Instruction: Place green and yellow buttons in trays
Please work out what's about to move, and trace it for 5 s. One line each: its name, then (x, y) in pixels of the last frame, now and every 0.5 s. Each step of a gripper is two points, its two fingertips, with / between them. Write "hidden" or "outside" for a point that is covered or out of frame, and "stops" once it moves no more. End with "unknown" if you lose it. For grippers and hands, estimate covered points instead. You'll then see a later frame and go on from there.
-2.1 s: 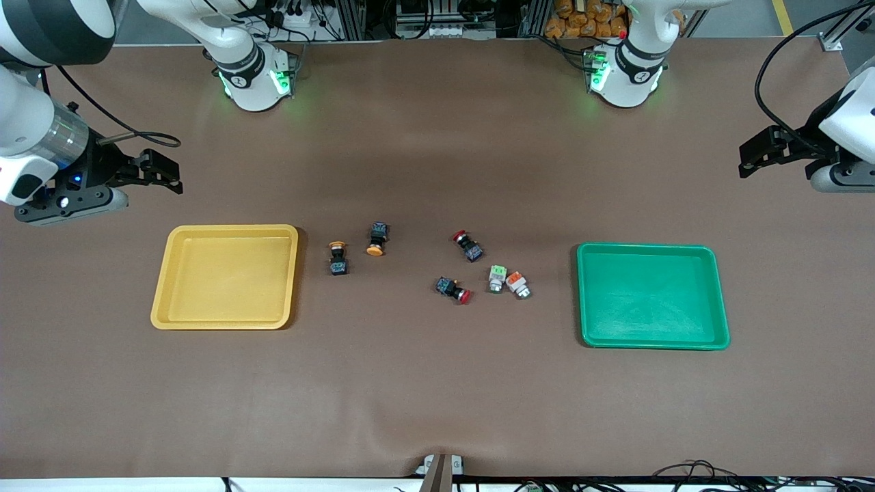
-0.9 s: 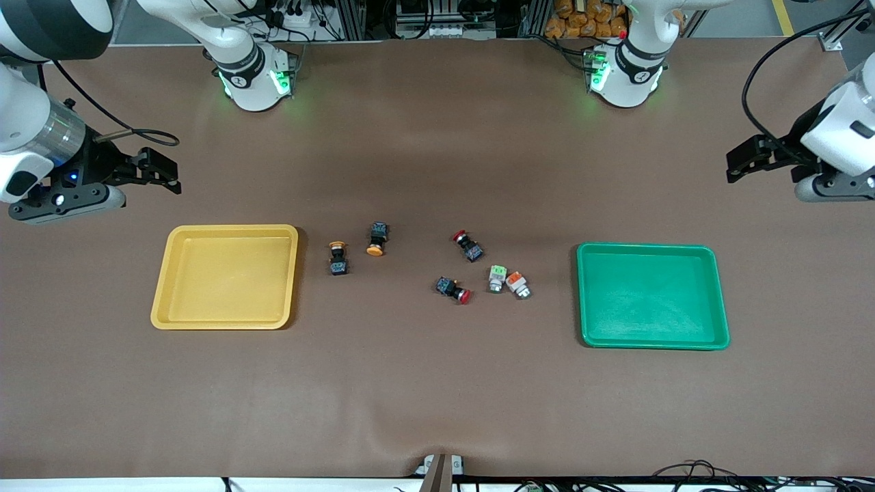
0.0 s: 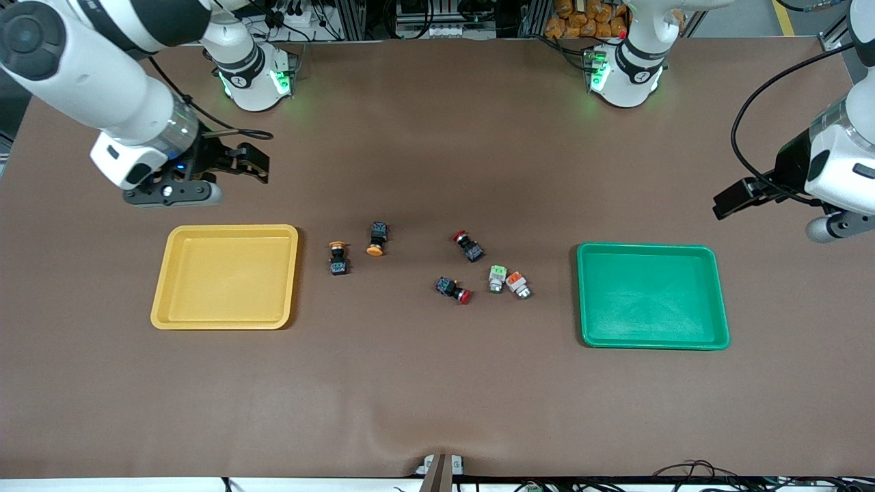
yellow button with black body: (338, 258) (338, 258) (338, 258) (338, 258) (338, 258) (338, 258) (338, 258) (338, 258) (338, 258) (335, 258) (307, 254)
white and orange button: (518, 284) (518, 284) (518, 284) (518, 284) (518, 284) hidden hidden hidden (582, 305) (649, 302) (708, 292)
robot's left gripper: (719, 216)/(771, 199) (721, 245)/(763, 224) (610, 293)/(651, 276) (523, 298)/(557, 277) (510, 304)/(536, 279) (507, 299)/(532, 275) (510, 292)/(521, 281) (534, 310)/(544, 298) (572, 316)/(581, 302) (645, 314)/(656, 300) (700, 302)/(715, 292)
robot's right gripper: (218, 182)/(266, 178) (250, 184)/(297, 183) (282, 222)/(323, 221) (297, 244)/(336, 244) (306, 258)/(343, 258) (314, 262)/(349, 261) (322, 252)/(356, 249) (319, 255)/(353, 252) (326, 256)/(349, 254) (330, 257)/(343, 256) (298, 254)/(312, 253)

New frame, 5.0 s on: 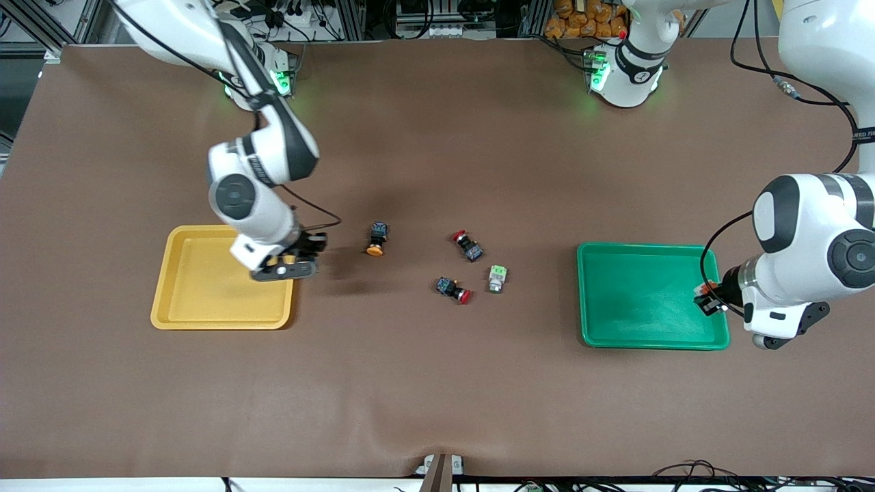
yellow button with black body: (308, 254) (233, 265) (222, 269) (234, 275) (239, 279) stops
white and orange button: (708, 292) (713, 278) (707, 271) (696, 274) hidden hidden hidden (693, 275) (693, 275) (693, 275) hidden
white and green button: (498, 279) (498, 279) (498, 279) (498, 279) (498, 279) hidden hidden hidden hidden hidden (630, 301)
robot's left gripper: (700, 302)/(715, 292) (705, 286)/(722, 280) (695, 276)/(711, 272) (683, 286)/(709, 279) (650, 299)/(690, 289) (558, 277)/(598, 272) (494, 266)/(532, 265) (478, 272)/(513, 273) (487, 276)/(506, 276) (491, 287)/(507, 286) (568, 298)/(586, 292)
robot's right gripper: (299, 254)/(312, 252) (233, 268)/(246, 264) (222, 272)/(234, 268) (233, 277)/(245, 273) (233, 278)/(247, 273) (219, 281)/(252, 268) (219, 269)/(254, 257) (272, 253)/(308, 246) (323, 239)/(359, 237) (353, 235)/(388, 235) (365, 232)/(399, 233)

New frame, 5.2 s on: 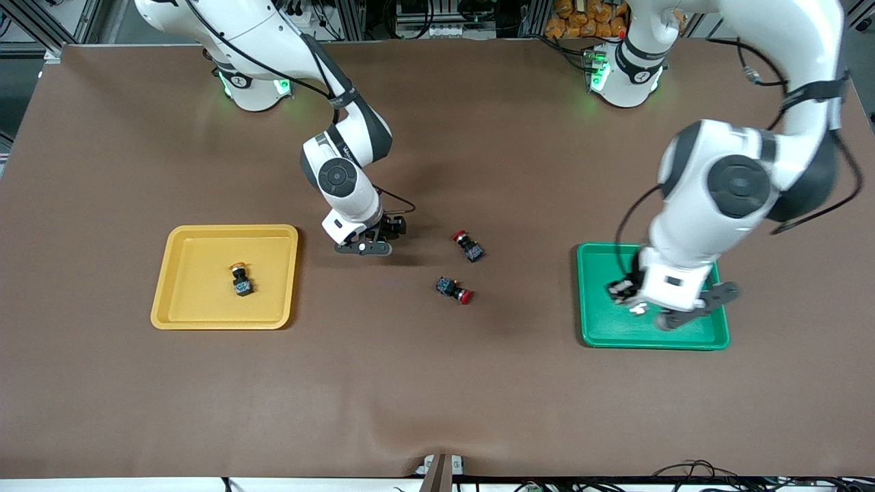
yellow button with black body: (377, 239) (377, 239) (371, 238) (338, 245) (300, 255) (261, 264) (264, 279) (266, 284) stops
white and green button: (630, 301) (694, 304) (675, 300) (663, 299) (657, 299) stops
robot's left gripper: (618, 300)/(636, 292) (697, 308)/(711, 296) (663, 296)/(677, 285) (649, 296)/(663, 287) (650, 316)/(687, 301) (671, 297)/(717, 288) (684, 263)/(736, 266) (710, 217)/(769, 219) (723, 193)/(784, 196) (725, 185)/(786, 187) (756, 180)/(818, 181)
robot's right gripper: (367, 233)/(396, 234) (375, 235)/(390, 236) (367, 233)/(382, 234) (330, 242)/(346, 241) (269, 256)/(286, 252) (252, 261)/(268, 256) (259, 277)/(275, 272) (260, 284)/(275, 278) (247, 289)/(280, 276) (234, 285)/(270, 271) (188, 265)/(230, 248)

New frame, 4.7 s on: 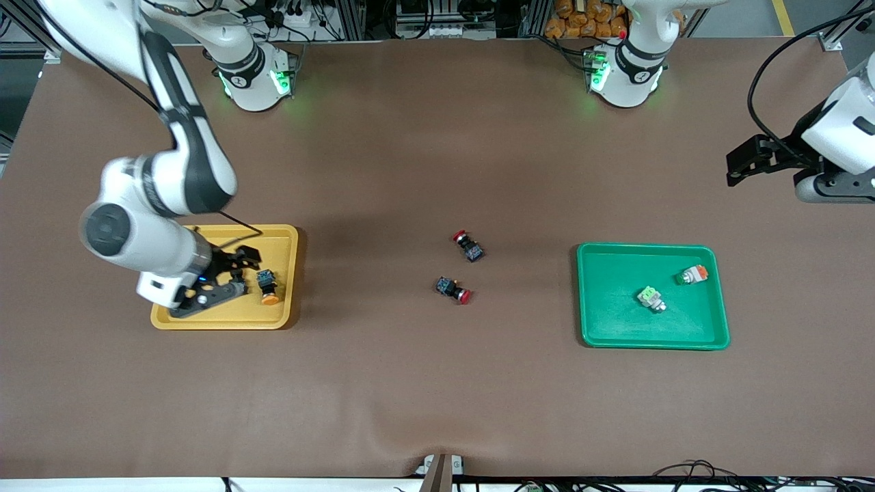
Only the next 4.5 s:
robot's left gripper: (730, 183)/(791, 184) (763, 179)/(825, 181) (756, 176)/(819, 179) (751, 168)/(814, 173) stops
robot's right gripper: (220, 282)/(257, 267) (181, 258)/(225, 242) (152, 232)/(199, 218) (98, 210)/(147, 195) (105, 203)/(152, 188) (104, 196)/(152, 181) (107, 195)/(154, 180) (97, 190)/(146, 174) (68, 185)/(123, 168) (69, 185)/(123, 168)

